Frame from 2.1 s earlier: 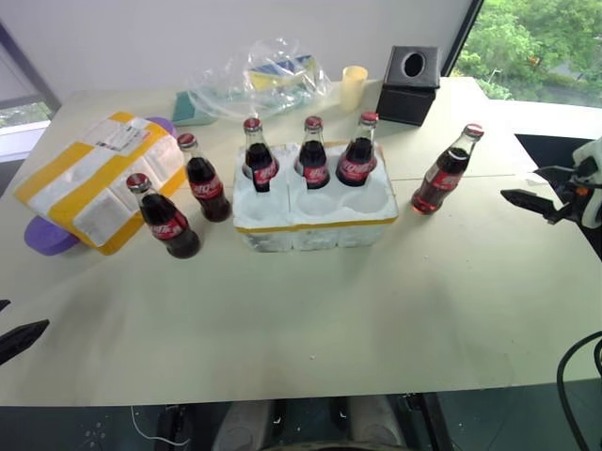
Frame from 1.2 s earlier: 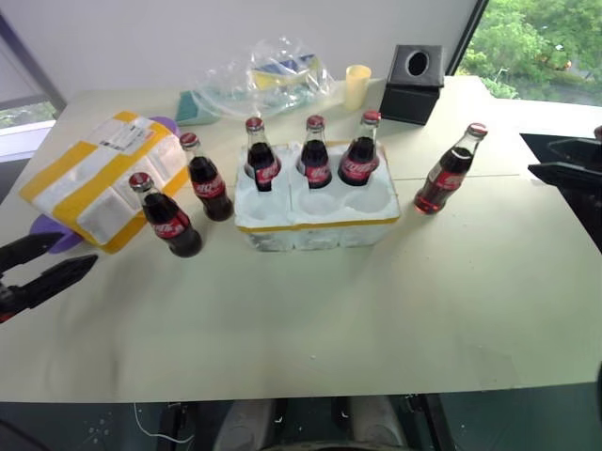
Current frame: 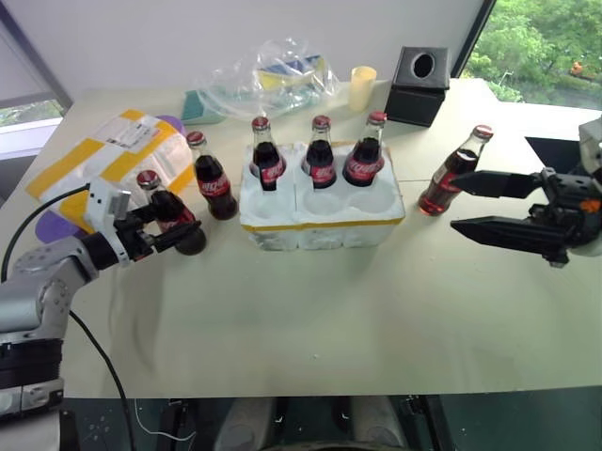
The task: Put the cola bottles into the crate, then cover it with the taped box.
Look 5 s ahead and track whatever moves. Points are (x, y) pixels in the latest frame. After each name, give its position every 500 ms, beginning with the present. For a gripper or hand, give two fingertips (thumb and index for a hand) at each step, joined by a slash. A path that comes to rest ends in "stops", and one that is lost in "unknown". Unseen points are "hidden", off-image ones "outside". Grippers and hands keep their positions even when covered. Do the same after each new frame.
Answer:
glass cola bottle: (173, 216) (199, 217) (298, 146) (327, 160) (331, 177) (334, 187) stops
glass cola bottle: (214, 179) (215, 178) (223, 176) (223, 176) (224, 175) (225, 175) (226, 175) (224, 175) (213, 148) (226, 140) (257, 156)
white foam box with yellow tape: (115, 179) (118, 174) (124, 172) (124, 172) (126, 172) (128, 172) (129, 172) (125, 171) stops
left gripper: (167, 206)/(201, 223) (203, 205)/(222, 227) (299, 134)/(320, 162) (331, 147)/(346, 176) (272, 158)/(293, 185) (195, 161)/(226, 184) (188, 162)/(220, 179) (211, 166)/(240, 182) (213, 145)/(239, 162) (228, 138)/(250, 159) (261, 154)/(278, 181)
right gripper: (450, 182)/(450, 224) (440, 186)/(440, 230) (430, 192)/(425, 231) (439, 192)/(429, 228) (436, 190)/(425, 227) (430, 190)/(422, 228) (428, 184)/(422, 225) (431, 183)/(424, 224) (434, 185)/(426, 224) (436, 185)/(427, 222) (439, 183)/(428, 220)

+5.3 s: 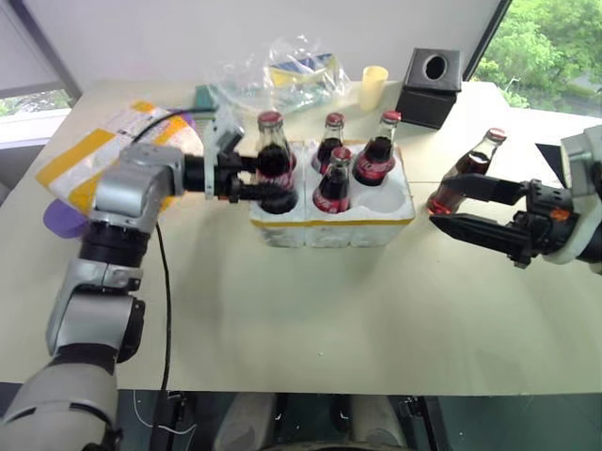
glass cola bottle: (276, 166) (273, 181) (271, 189) (268, 193) (268, 193) (268, 193) (268, 193) (268, 193) (274, 193) stops
glass cola bottle: (464, 177) (461, 176) (458, 175) (452, 174) (456, 174) (446, 118) (399, 162) (380, 190) (382, 191) stops
white foam box with yellow tape: (123, 171) (122, 172) (120, 173) (115, 176) (115, 176) (115, 176) (115, 176) (115, 176) (119, 173) (120, 173) (129, 152)
left gripper: (280, 164)/(294, 195) (262, 183)/(274, 216) (241, 196)/(251, 236) (237, 207)/(249, 249) (239, 203)/(252, 246) (237, 201)/(252, 242) (229, 201)/(246, 241) (196, 200)/(218, 238) (76, 209)/(98, 243) (57, 212)/(69, 235) (62, 179)/(72, 197)
right gripper: (441, 181)/(429, 218) (455, 182)/(435, 208) (471, 183)/(441, 197) (471, 180)/(440, 184) (462, 171)/(433, 175) (442, 118)/(414, 126) (403, 157)/(374, 175) (397, 169)/(371, 198) (444, 143)/(433, 172) (461, 137)/(455, 174) (467, 145)/(460, 185)
human hand: outside outside (575, 153)/(574, 165) (572, 150)/(570, 163) (574, 149)/(573, 162) (577, 146)/(576, 158) (577, 147)/(576, 158) (580, 149)/(579, 162) outside (596, 144)/(589, 147) (597, 147)/(590, 150)

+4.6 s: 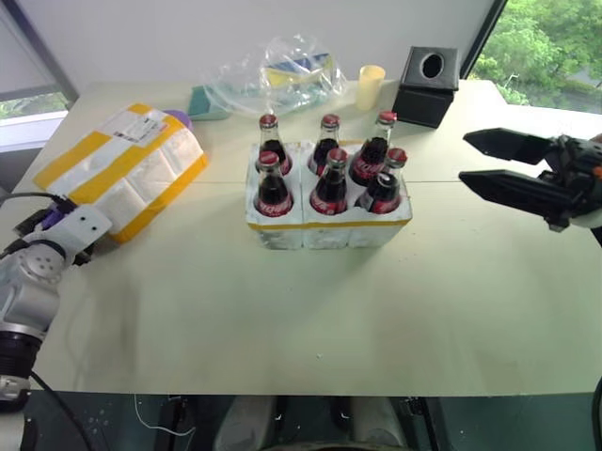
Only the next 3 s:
white foam box with yellow tape: (120, 173) (132, 147) (226, 95) (318, 96) (331, 104) (335, 151) (333, 156)
left gripper: (58, 212)/(68, 232) (63, 170)/(73, 188) (127, 112)/(134, 130) (200, 101)/(203, 118) (209, 96)/(212, 113) (211, 103)/(218, 164) (169, 147)/(196, 199)
right gripper: (463, 137)/(458, 176) (468, 148)/(461, 187) (463, 147)/(456, 182) (464, 143)/(454, 174) (463, 140)/(453, 168) (464, 142)/(452, 170) (461, 150)/(449, 179)

